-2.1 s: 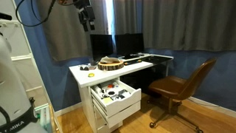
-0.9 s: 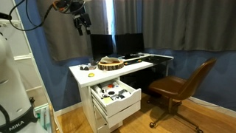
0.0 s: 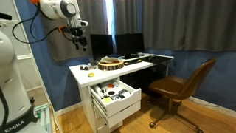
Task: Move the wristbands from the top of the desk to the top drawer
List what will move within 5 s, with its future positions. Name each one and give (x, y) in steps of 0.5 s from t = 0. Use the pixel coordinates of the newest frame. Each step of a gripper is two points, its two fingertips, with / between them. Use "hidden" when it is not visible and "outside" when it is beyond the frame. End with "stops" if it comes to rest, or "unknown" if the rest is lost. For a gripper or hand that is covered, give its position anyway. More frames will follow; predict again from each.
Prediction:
yellow wristbands: (91, 75) (91, 75) (91, 75) (91, 75) (91, 75) (91, 75) (91, 75) (91, 75) (91, 75) (94, 74) (99, 71)
gripper: (85, 51)/(79, 49) (83, 61)/(78, 59) (84, 66)/(79, 62) (84, 66)/(79, 62) (88, 67)/(83, 65) (88, 70)/(84, 68) (92, 72)/(89, 70) (94, 75)/(92, 73) (94, 76)/(93, 76) (94, 75)/(94, 75) (100, 71)/(100, 71)

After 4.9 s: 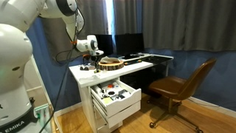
yellow wristbands: (97, 71) (103, 72) (106, 77) (107, 81) (108, 85) (109, 87) (109, 89) stops
gripper: (98, 72)/(98, 72) (104, 72)/(104, 72) (106, 78)/(106, 78) (108, 83)/(108, 83) (108, 86)/(108, 86) (110, 87)/(110, 87) (111, 90)/(111, 89) (112, 90)/(110, 88) (116, 86)/(112, 81) (116, 85)/(110, 81) (106, 74)/(100, 71)

